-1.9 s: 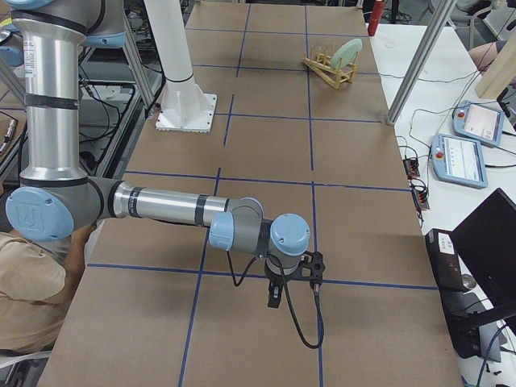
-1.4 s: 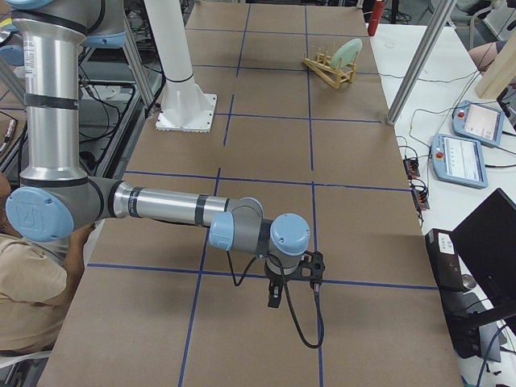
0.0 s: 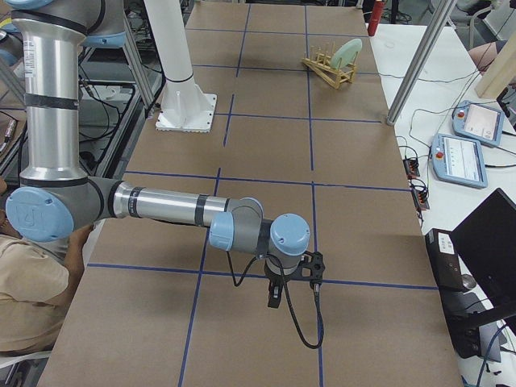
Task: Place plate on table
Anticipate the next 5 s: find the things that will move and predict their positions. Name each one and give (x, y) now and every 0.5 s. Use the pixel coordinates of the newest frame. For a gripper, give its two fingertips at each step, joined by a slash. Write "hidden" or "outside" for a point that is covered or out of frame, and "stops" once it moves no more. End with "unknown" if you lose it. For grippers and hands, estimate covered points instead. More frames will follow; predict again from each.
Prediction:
pale green plate: (347, 54) (347, 54) (347, 54) (347, 54) (347, 54) (347, 54) (348, 53) (343, 54) (331, 55) (311, 64) (286, 76)
robot's left gripper: outside (314, 5)/(318, 5) (330, 22)/(338, 20) (341, 35)/(351, 28) (346, 43)/(355, 35) (350, 49)/(358, 41) (353, 49)/(356, 47) (356, 37)/(356, 37) (347, 34)/(348, 33) (322, 66)/(322, 66) (293, 83)/(293, 84)

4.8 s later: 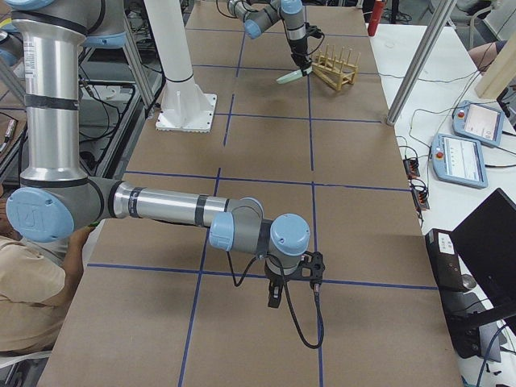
pale green plate: (294, 75) (274, 79) (271, 81) (271, 84) stops
robot's left gripper: (305, 78)/(305, 78) (282, 89)/(282, 89) (281, 94)/(281, 95) (279, 96)/(279, 96) (276, 97)/(277, 101) (296, 78)/(301, 87) (317, 40)/(320, 48) (308, 5)/(306, 12) outside stops

